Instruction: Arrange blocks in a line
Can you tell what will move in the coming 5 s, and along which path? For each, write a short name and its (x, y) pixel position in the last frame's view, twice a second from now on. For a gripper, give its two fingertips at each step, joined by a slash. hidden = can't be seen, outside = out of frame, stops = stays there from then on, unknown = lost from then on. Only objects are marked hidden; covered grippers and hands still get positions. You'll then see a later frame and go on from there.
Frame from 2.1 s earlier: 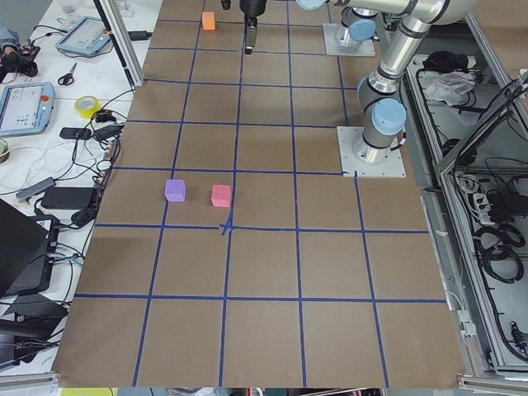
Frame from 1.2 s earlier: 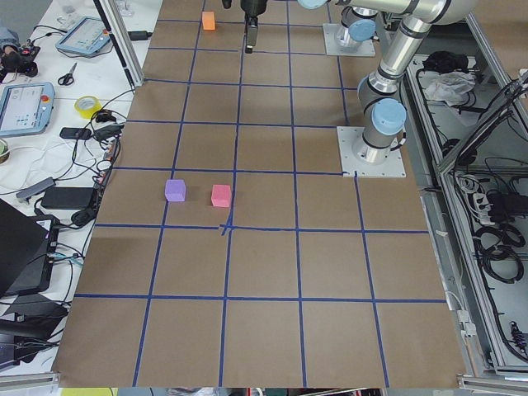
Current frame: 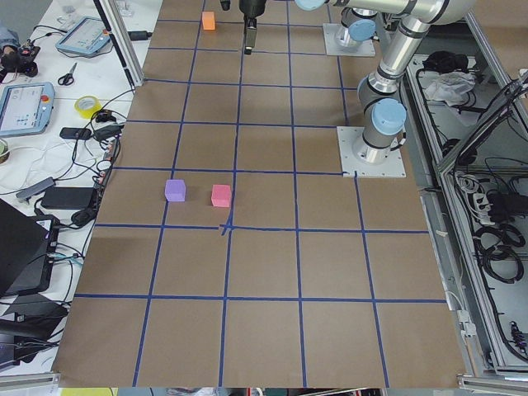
robot's right gripper: outside outside outside outside outside (220, 2)/outside (210, 16)/(210, 6) (209, 21)/(209, 11) (210, 26)/(210, 16) stops

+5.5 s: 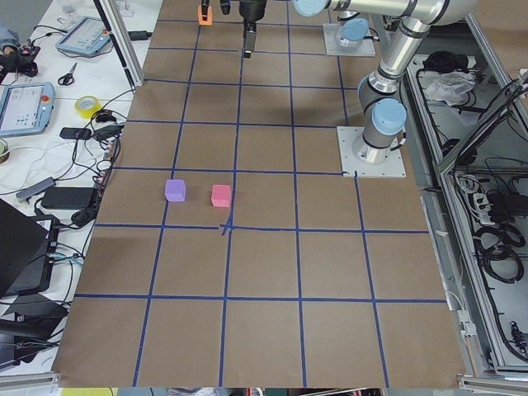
orange block: (205, 16) (205, 37) (205, 57) (205, 65) (205, 74) (205, 82) stops
robot's left gripper: (246, 58)/(246, 40) (246, 58)/(245, 40) (246, 57)/(245, 39) (246, 57)/(246, 39) (245, 61)/(244, 42) (245, 61)/(244, 43) (246, 61)/(245, 43) (245, 61)/(244, 43) (241, 57)/(239, 38) (226, 61)/(225, 42) (213, 76)/(212, 60)
robot's right gripper: (206, 22)/(206, 16) (208, 43)/(211, 36) (208, 65)/(209, 57) (209, 81)/(209, 74) (208, 87)/(208, 79) (208, 89)/(207, 81) (207, 89)/(207, 78) (208, 65)/(209, 53) (217, 11)/outside outside outside

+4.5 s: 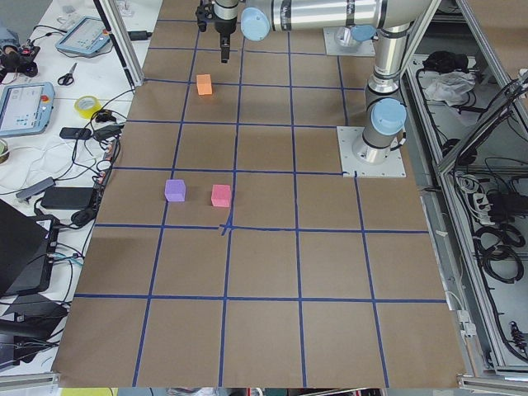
orange block: (205, 84) (205, 84) (205, 84) (203, 85) (202, 85) (201, 86) (201, 86) (201, 86) (200, 88) (195, 94) (189, 100)
robot's left gripper: (225, 62)/(224, 43) (213, 77)/(211, 61) (208, 85)/(206, 70) (206, 92)/(204, 78) (204, 91)/(203, 81) (200, 86)/(199, 74) (200, 87)/(200, 76) (201, 88)/(200, 76) (202, 90)/(200, 75) (201, 91)/(200, 78) (190, 97)/(189, 88)
robot's right gripper: outside outside outside outside outside outside (258, 1)/outside stops

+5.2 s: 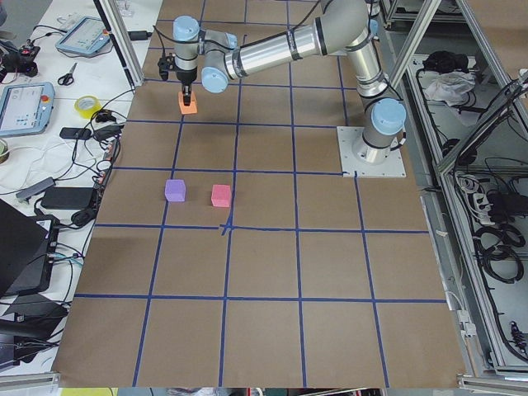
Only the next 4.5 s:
orange block: (187, 102) (186, 145) (185, 184) (193, 190) (198, 194) stops
robot's left gripper: (186, 107)/(186, 97) (180, 157)/(182, 147) (184, 188)/(186, 177) (194, 195)/(195, 184) (196, 195)/(197, 184) (198, 194)/(199, 183) (199, 196)/(200, 185) (198, 199)/(199, 184) (199, 188)/(202, 166) (218, 126)/(220, 105)

